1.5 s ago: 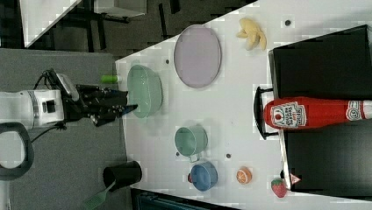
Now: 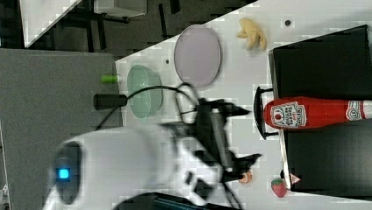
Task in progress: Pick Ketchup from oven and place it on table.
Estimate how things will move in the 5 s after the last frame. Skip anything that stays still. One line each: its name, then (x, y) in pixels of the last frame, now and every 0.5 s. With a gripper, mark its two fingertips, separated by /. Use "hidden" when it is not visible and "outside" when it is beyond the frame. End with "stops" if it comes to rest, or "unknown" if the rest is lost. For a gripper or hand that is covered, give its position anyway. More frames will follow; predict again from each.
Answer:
red plush ketchup bottle: (314, 113) (314, 113) (313, 109) (294, 101) (234, 91) (173, 81) (151, 82) (184, 100) (213, 107) (234, 103) (235, 104)
robot gripper: (251, 112)/(262, 155) (280, 102)/(287, 142) (288, 99)/(294, 133) (266, 100)/(273, 127) (211, 92)/(219, 119) (156, 85)/(166, 112) (138, 88)/(148, 112) (175, 105)/(184, 123) (204, 112)/(213, 127) (223, 109)/(232, 124) (213, 115)/(225, 133)

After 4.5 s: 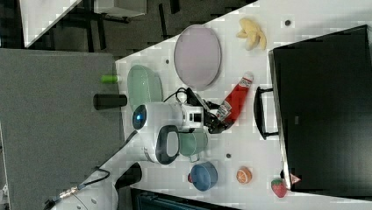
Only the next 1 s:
robot gripper: (224, 108)/(232, 124) (213, 115)/(226, 132) (160, 99)/(175, 118)

